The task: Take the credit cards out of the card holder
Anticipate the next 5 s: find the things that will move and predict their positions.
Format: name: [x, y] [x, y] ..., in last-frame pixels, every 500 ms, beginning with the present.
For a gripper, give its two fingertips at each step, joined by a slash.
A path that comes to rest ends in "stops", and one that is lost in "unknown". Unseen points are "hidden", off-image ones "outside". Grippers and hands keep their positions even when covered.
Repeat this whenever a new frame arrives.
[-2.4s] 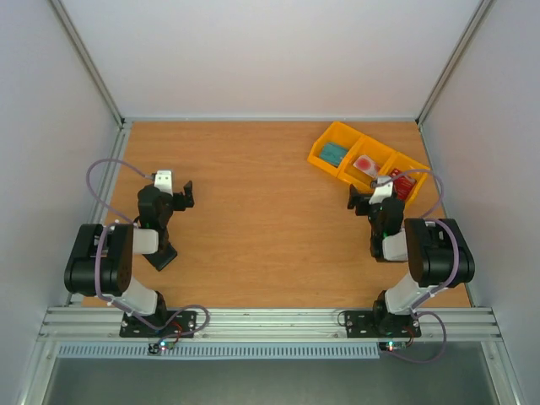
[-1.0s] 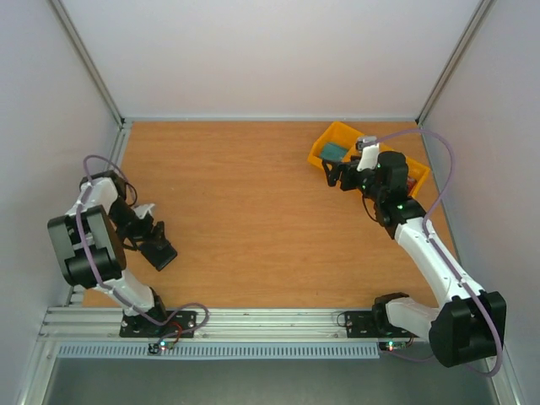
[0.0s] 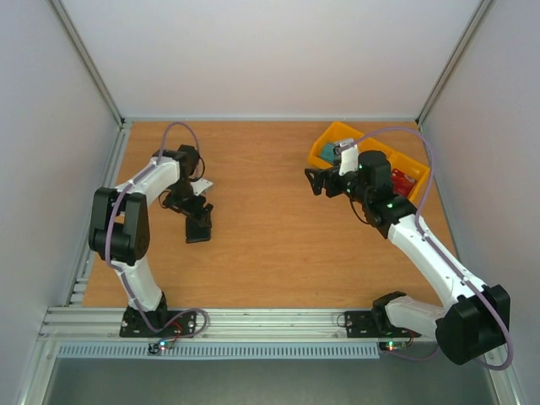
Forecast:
black card holder: [198, 228] [198, 228] [221, 232] [227, 237] [229, 239] [229, 235] [225, 229] [232, 228] [234, 228] [230, 226] [224, 220]
robot's left gripper: [181, 211]/[204, 225] [184, 223]/[207, 232] [207, 225]/[220, 230] [220, 226]/[231, 228] [213, 235]/[223, 237] [216, 240]/[224, 240] [219, 238]/[226, 237] [220, 229]/[230, 227] [221, 227]/[230, 225] [223, 227]/[232, 224] [229, 220]/[233, 218]
robot's right gripper: [306, 177]/[332, 156] [305, 180]/[330, 160] [306, 178]/[332, 157] [275, 210]/[289, 206] [248, 240]/[263, 245] [229, 229]/[237, 233] [233, 221]/[233, 221] [230, 223]/[230, 223] [246, 217]/[254, 219] [236, 218]/[246, 221] [230, 214]/[233, 215]

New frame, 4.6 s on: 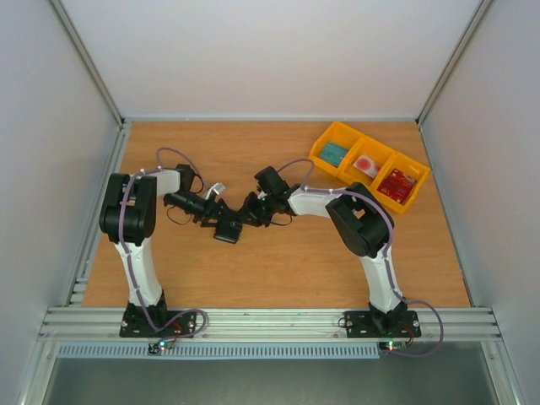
black card holder: [229, 226] [222, 218] [214, 183] [204, 149] [211, 157] [215, 165] [219, 173] [227, 181] [235, 189] [227, 176] [215, 168]
robot's left gripper: [226, 225]/[235, 221] [229, 218]/[232, 217] [224, 168]/[227, 168] [209, 148]/[212, 153] [222, 146]/[224, 152] [226, 158]/[226, 164] [225, 160]/[226, 166] [225, 179]/[224, 206] [228, 191]/[227, 213] [228, 188]/[228, 190] [208, 175]/[211, 176]
robot's right gripper: [235, 218]/[241, 220] [233, 212]/[235, 213] [251, 182]/[263, 178] [244, 177]/[259, 140] [230, 195]/[230, 164] [228, 196]/[228, 163] [227, 189]/[227, 187] [243, 204]/[242, 199] [250, 215]/[248, 209] [250, 211]/[247, 186] [237, 175]/[247, 155]

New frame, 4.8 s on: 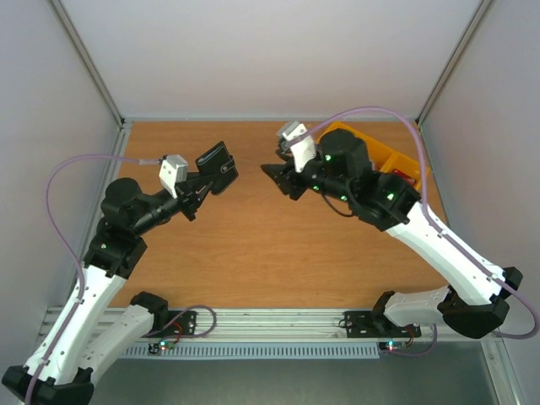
black card holder: [217, 168] [212, 170] [212, 169] [220, 175] [232, 184] [236, 198] [239, 212] [241, 217] [242, 220] [246, 212] [251, 198]
robot's left gripper: [212, 173]/[214, 175] [206, 175]/[209, 177] [207, 174]/[210, 176] [213, 178]/[215, 180] [226, 188]/[227, 190] [234, 196]/[234, 199] [233, 212]/[233, 215] [235, 219]/[235, 222] [236, 224]/[236, 228] [238, 216]/[237, 219] [231, 185]/[240, 215]
robot's right gripper: [264, 171]/[274, 152] [213, 179]/[223, 160] [216, 172]/[224, 160] [248, 158]/[250, 156] [278, 197]/[288, 160] [265, 205]/[267, 170] [266, 208]/[264, 183] [258, 217]/[254, 198] [253, 232]/[245, 204] [249, 217]/[249, 216] [260, 191]/[261, 190]

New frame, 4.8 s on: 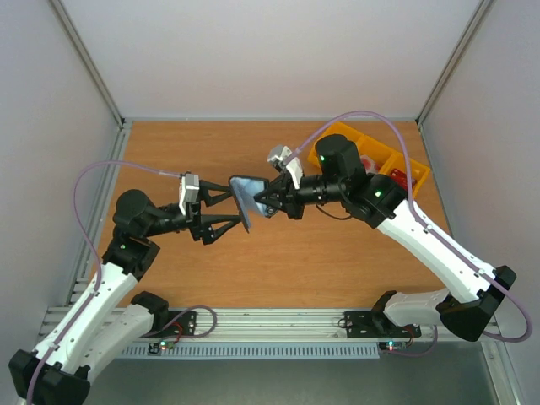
black card holder: [251, 199] [251, 196] [252, 196] [255, 206] [253, 206] [252, 212] [256, 211] [247, 205] [238, 210] [231, 212] [226, 210]
robot's left gripper: [233, 188]/[239, 215] [229, 190]/[234, 202] [229, 200]/[230, 208] [226, 210]/[225, 219] [223, 196]/[225, 206] [226, 207]/[227, 217] [226, 205]/[227, 222] [227, 199]/[229, 216] [229, 201]/[231, 213] [228, 207]/[228, 208] [223, 199]/[223, 200]
robot's right gripper: [255, 200]/[255, 198] [263, 190]/[264, 188] [267, 196]/[267, 195] [275, 205]/[274, 204] [275, 206]/[275, 204] [279, 212]/[279, 210] [285, 212]/[284, 210] [271, 204]/[271, 202] [255, 214]/[255, 212] [251, 222]/[249, 202] [251, 231]/[255, 195]

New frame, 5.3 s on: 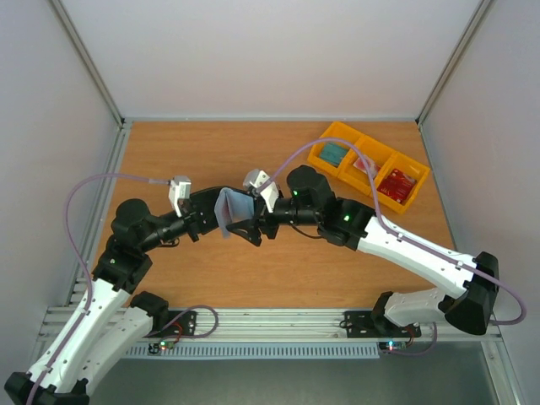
black card holder: [224, 209] [223, 208] [225, 209] [228, 210] [231, 207] [239, 199] [234, 206] [234, 213] [235, 214] [244, 195] [266, 174]
robot's left gripper: [222, 200]/[223, 201] [222, 200]/[222, 200] [222, 200]/[222, 200] [225, 201]/[225, 202] [226, 202]/[226, 202] [223, 196]/[233, 215] [227, 199]/[233, 210] [231, 208]/[231, 208] [232, 208]/[232, 209] [229, 203]/[232, 210] [215, 188]/[233, 208]
robot's right gripper: [232, 233]/[238, 194] [225, 233]/[231, 193] [231, 226]/[234, 199] [244, 218]/[248, 194] [233, 217]/[235, 200] [246, 205]/[247, 201] [243, 202]/[244, 198] [260, 217]/[260, 199] [262, 216]/[263, 201] [245, 215]/[245, 212] [283, 176]/[286, 173]

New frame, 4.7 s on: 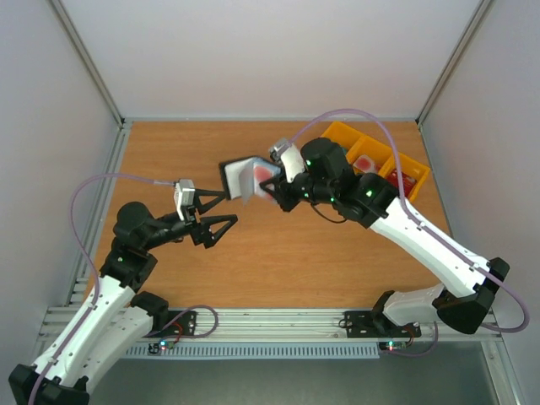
black card holder: [252, 178] [267, 176] [239, 192] [252, 193] [266, 185] [243, 201] [236, 209] stops
robot's left gripper: [223, 192]/[235, 215] [215, 189]/[234, 208] [206, 193]/[229, 206] [214, 195]/[232, 210] [211, 187]/[224, 202] [234, 203]/[238, 210] [235, 210]/[238, 218] [238, 215]/[239, 222] [239, 218]/[239, 218] stops
robot's right gripper: [260, 189]/[262, 185] [283, 182]/[285, 179] [244, 207]/[245, 203] [252, 224]/[252, 221] [284, 186]/[287, 184] [243, 210]/[244, 207] [251, 222]/[250, 218] [247, 224]/[247, 220] [248, 232]/[246, 220] [258, 225]/[257, 218] [261, 224]/[261, 220]

